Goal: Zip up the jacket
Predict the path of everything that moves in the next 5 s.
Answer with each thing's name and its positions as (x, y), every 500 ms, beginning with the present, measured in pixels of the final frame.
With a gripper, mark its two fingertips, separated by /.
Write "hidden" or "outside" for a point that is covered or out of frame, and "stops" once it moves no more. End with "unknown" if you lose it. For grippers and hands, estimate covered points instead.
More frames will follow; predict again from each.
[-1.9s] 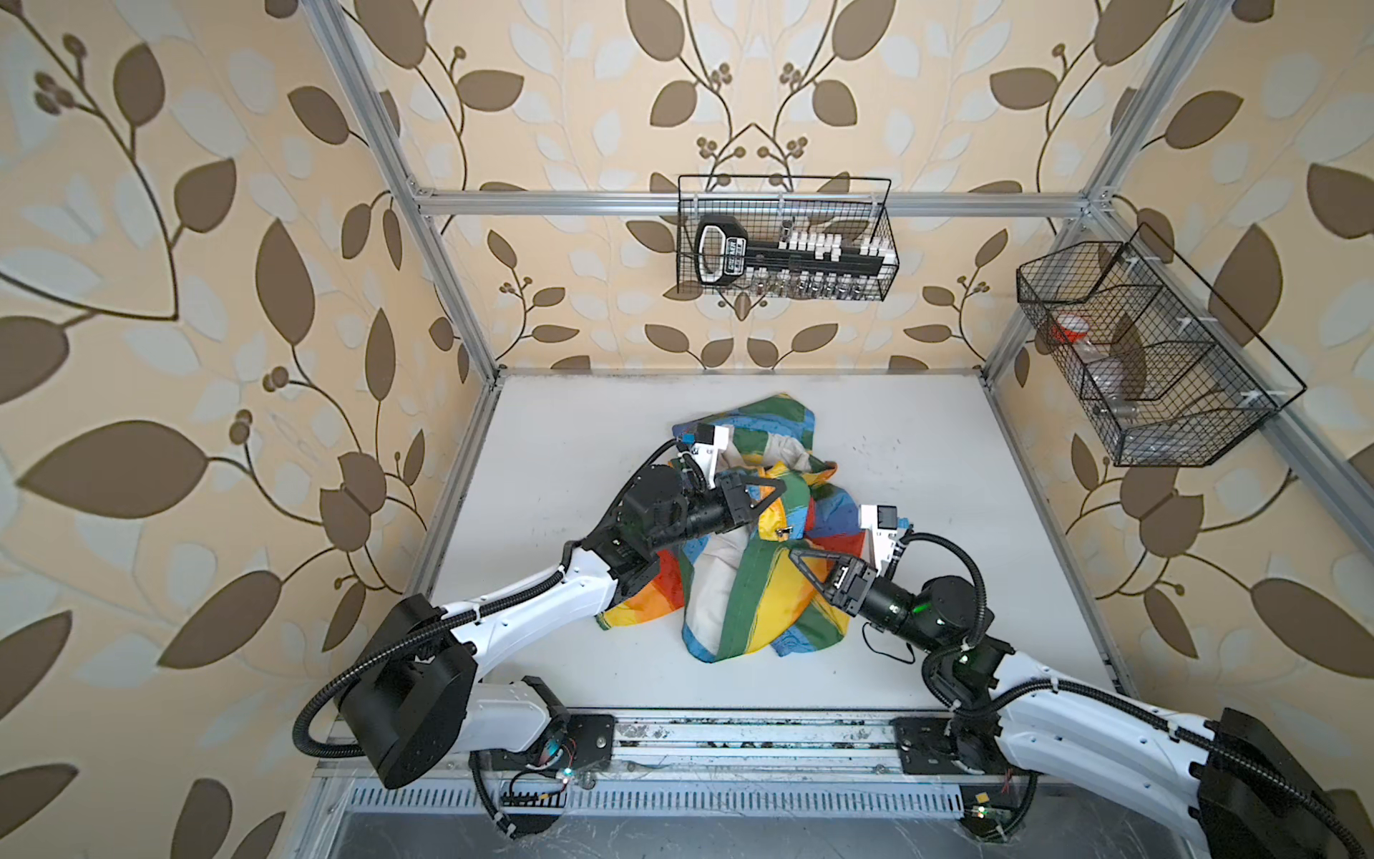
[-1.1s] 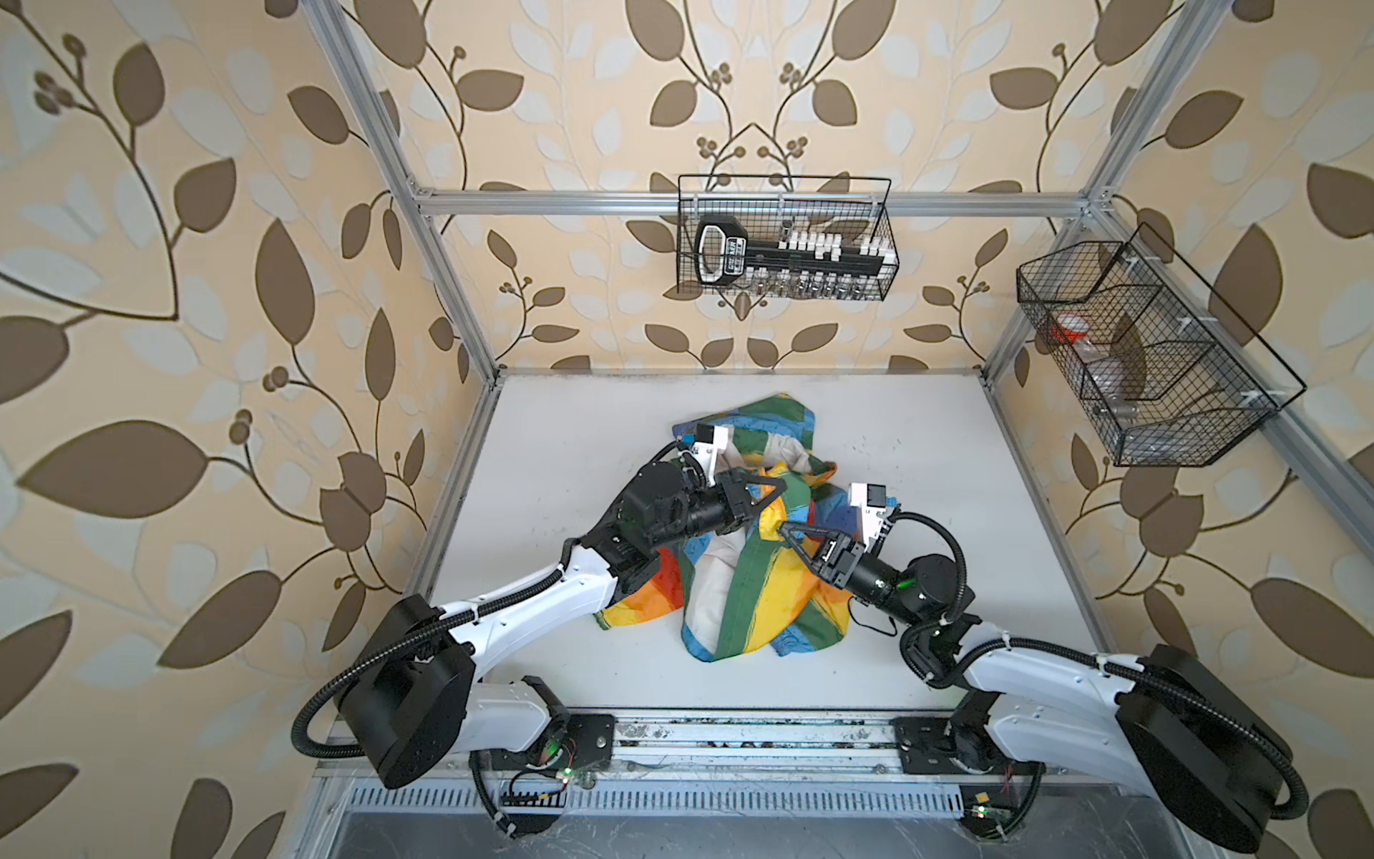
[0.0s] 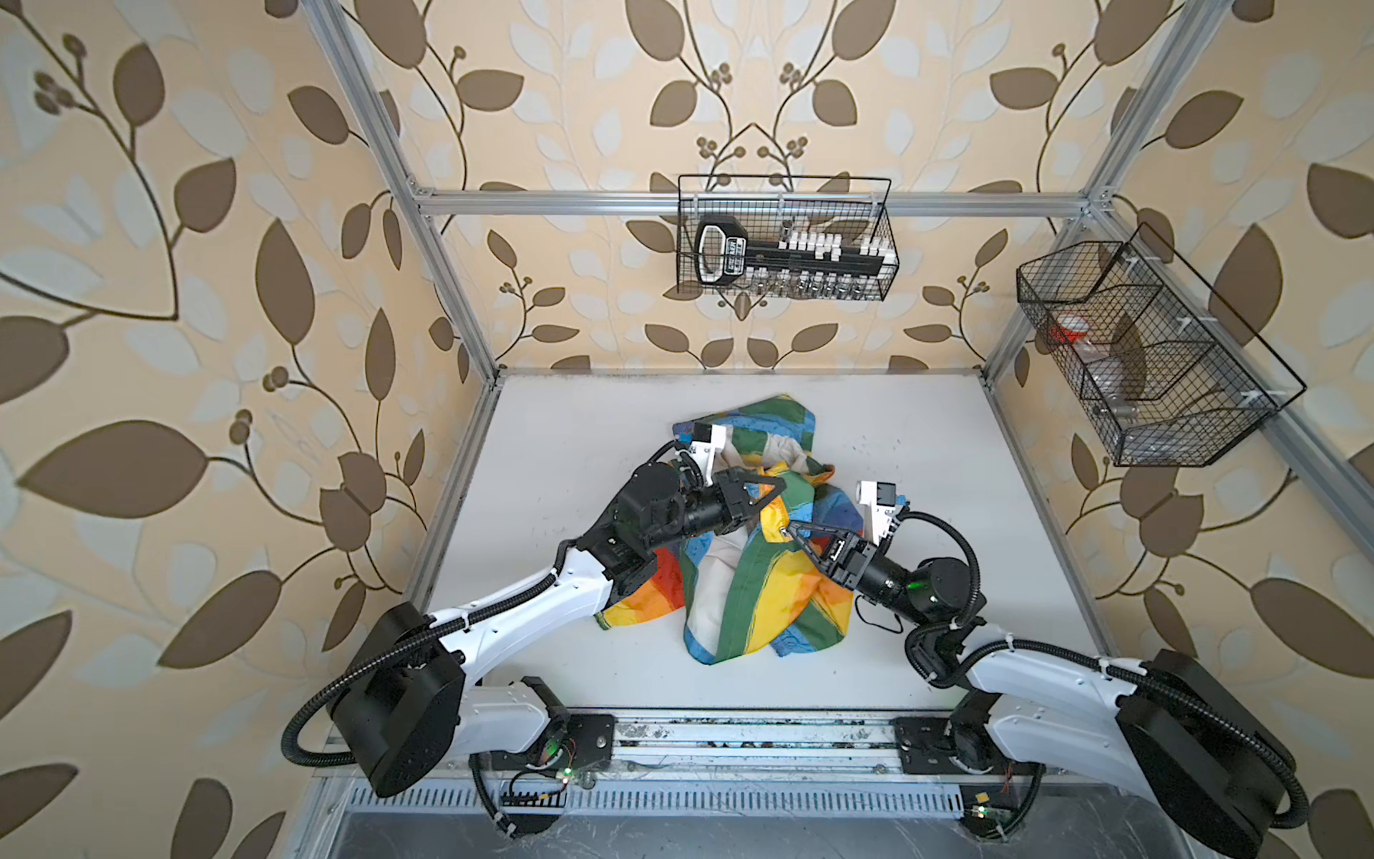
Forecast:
robot's left gripper: (782, 485)/(784, 484) (782, 485)/(784, 484) (726, 542)/(747, 517) (667, 554)/(692, 530) (666, 582)/(696, 570) (659, 586)/(695, 578) (654, 570)/(690, 564) (677, 557)/(699, 554) (695, 565)/(707, 564) (698, 583)/(709, 582) (705, 582)/(715, 580)
robot's right gripper: (790, 525)/(788, 525) (789, 526)/(789, 526) (804, 539)/(805, 539) (816, 571)/(816, 571) stops

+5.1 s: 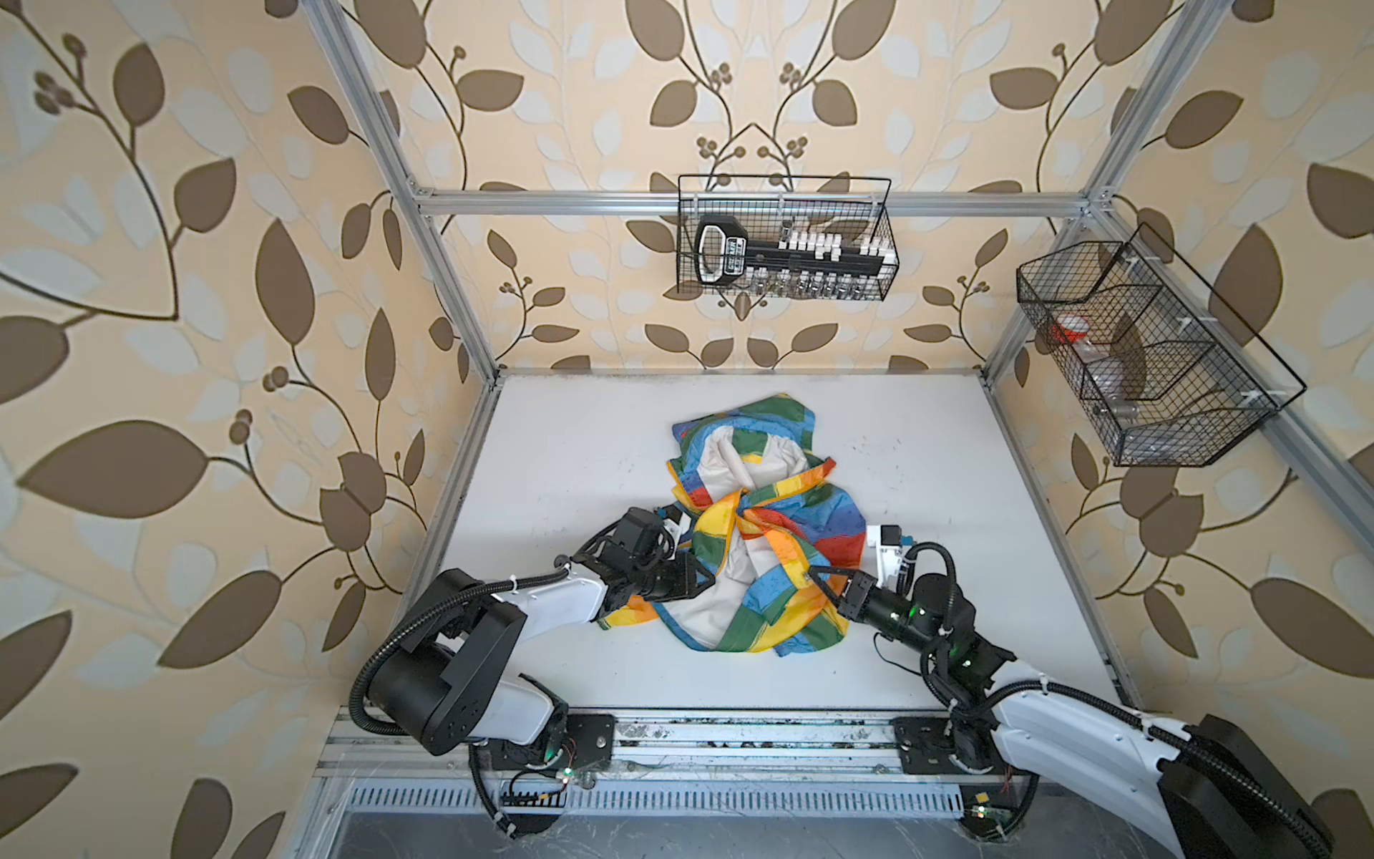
robot's left gripper: (705, 582)/(716, 581) (709, 576)/(720, 575) (716, 578)/(722, 577) (719, 576)/(721, 576) (719, 579)/(724, 578) (724, 581)/(726, 581) (726, 478)/(727, 478) (728, 480)/(729, 480) (727, 475)/(728, 474) (740, 474)/(740, 474) (742, 471)/(743, 471)
robot's right gripper: (811, 570)/(811, 571) (811, 569)/(811, 569) (812, 568)/(812, 568) (813, 566)/(813, 566) (814, 565)/(814, 565) (814, 565)/(814, 566) (811, 524)/(812, 524) (797, 493)/(797, 493) (776, 483)/(776, 483) (765, 473)/(765, 473) (762, 476)/(762, 476)

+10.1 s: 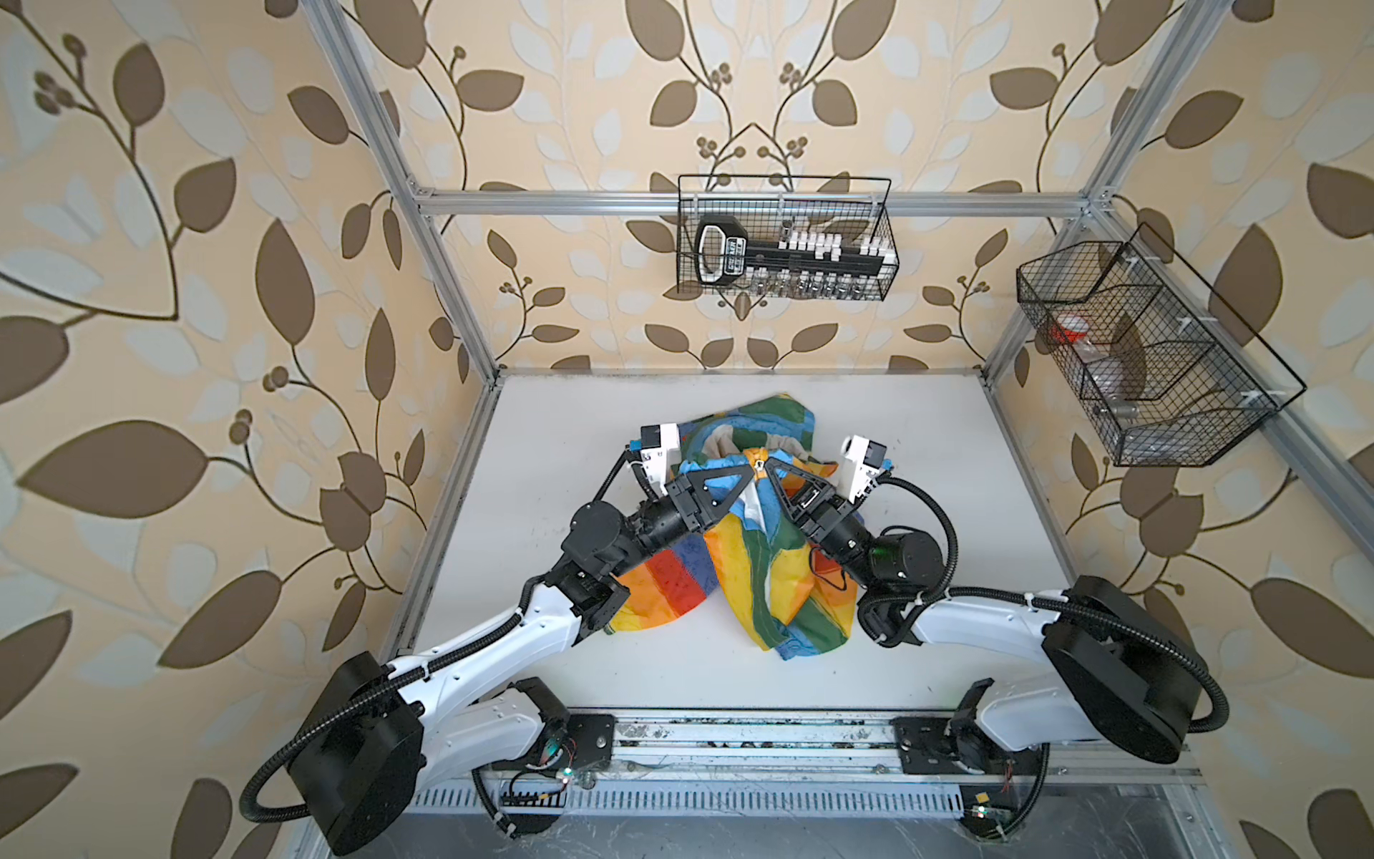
robot's left gripper: (752, 471)/(752, 471) (746, 467)/(746, 466) (746, 467)/(746, 466) (748, 467)/(748, 467) (750, 468)/(750, 468) (753, 476)/(753, 475) (753, 481)/(754, 481) (754, 486)/(754, 485) (758, 491)/(758, 490) (748, 507)/(748, 507) (751, 546)/(752, 545)
robot's right gripper: (767, 461)/(767, 461) (772, 463)/(772, 463) (766, 469)/(766, 469) (765, 469)/(765, 469) (765, 466)/(765, 466) (766, 462)/(766, 462) (765, 463)/(765, 463) (764, 466)/(763, 466) (766, 466)/(766, 466) (759, 486)/(759, 486) (808, 503)/(809, 505)

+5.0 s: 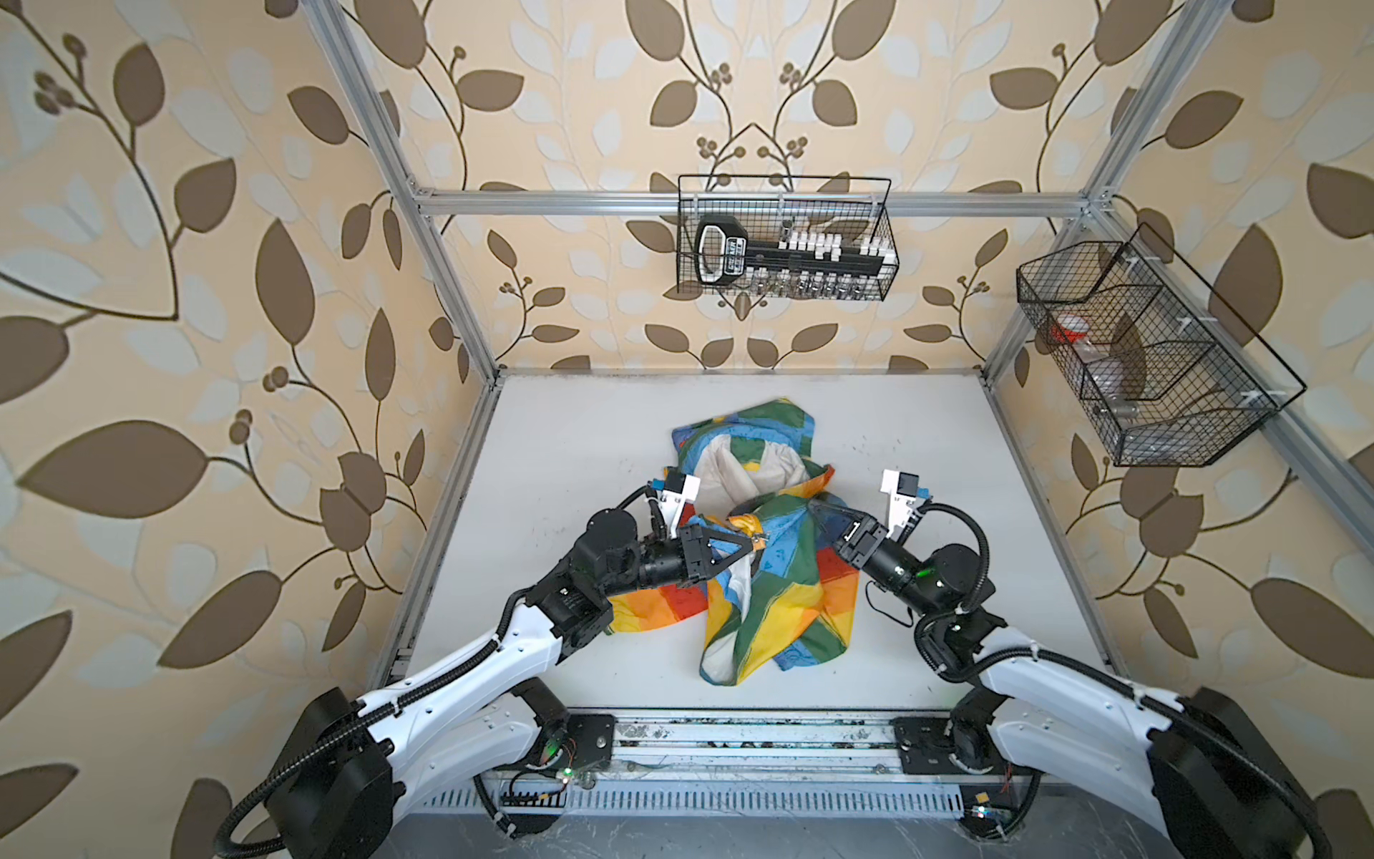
robot's left gripper: (751, 546)/(752, 545) (749, 557)/(750, 557) (747, 560)/(748, 559) (747, 559)/(748, 558) (748, 557)/(748, 557) (748, 556)/(749, 556) (749, 554)/(750, 554) (750, 560)/(751, 560) (748, 588)/(748, 587) (744, 598)/(745, 598) (743, 601)/(744, 601)
robot's right gripper: (808, 503)/(809, 505) (807, 512)/(812, 507) (771, 551)/(775, 546) (765, 560)/(769, 558) (761, 551)/(765, 550) (764, 552)/(767, 551) (761, 547)/(763, 547) (763, 556)/(765, 555) (768, 600)/(771, 600) (772, 595)/(775, 595) (754, 584)/(758, 585)

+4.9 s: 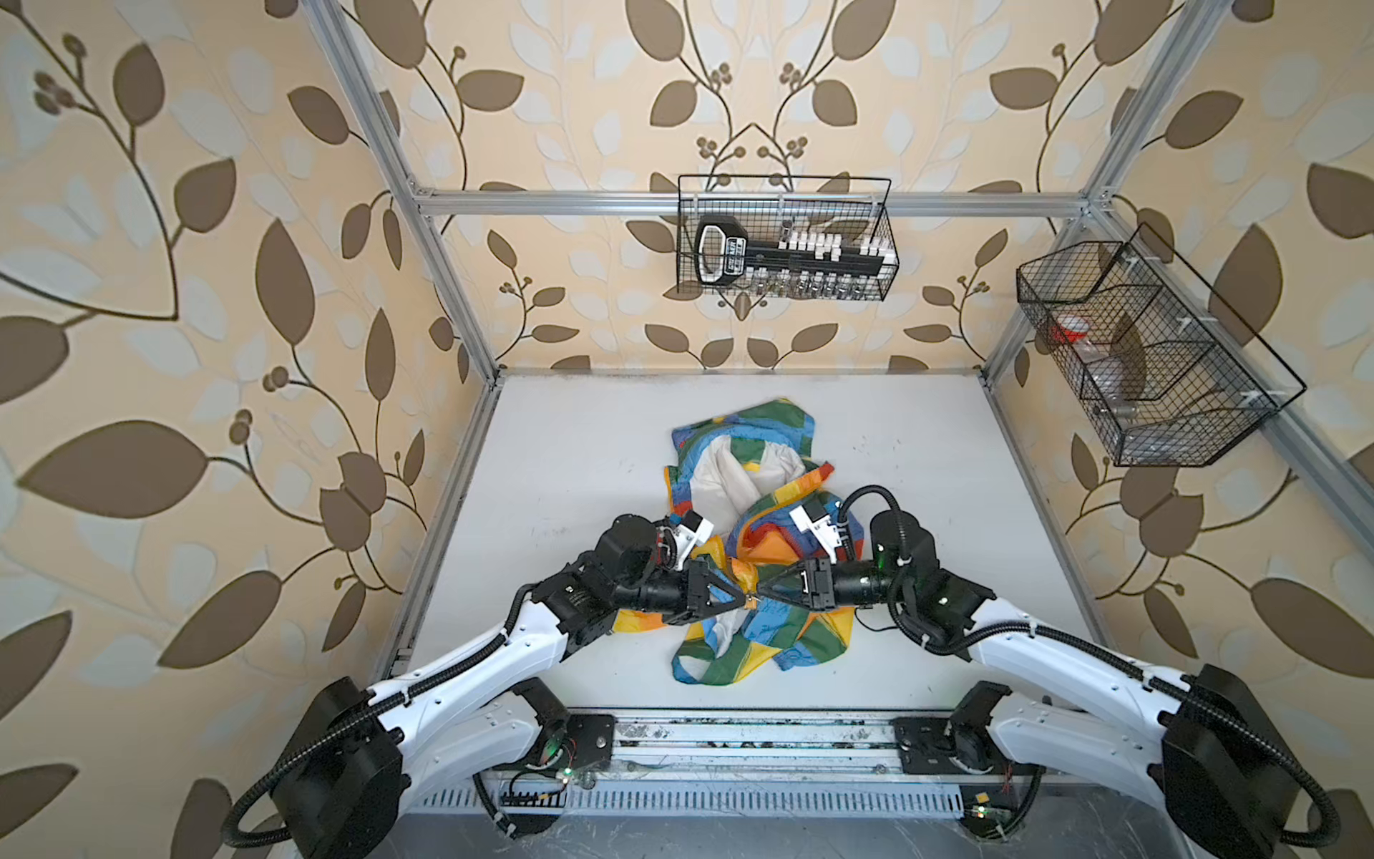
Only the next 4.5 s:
robot's left gripper: (743, 601)/(744, 601) (743, 600)/(744, 599) (744, 597)/(745, 597) (744, 597)/(745, 596) (744, 596)/(745, 596) (744, 596)/(745, 596) (744, 595)/(745, 595) (729, 595)/(751, 580) (722, 594)/(736, 572) (730, 570)/(734, 561)
robot's right gripper: (759, 588)/(762, 589) (751, 584)/(755, 585) (754, 592)/(758, 594) (753, 594)/(754, 597) (754, 591)/(754, 592) (755, 586)/(756, 586) (751, 567)/(752, 567) (755, 561)/(755, 561) (741, 552)/(741, 552) (740, 548)/(741, 548)

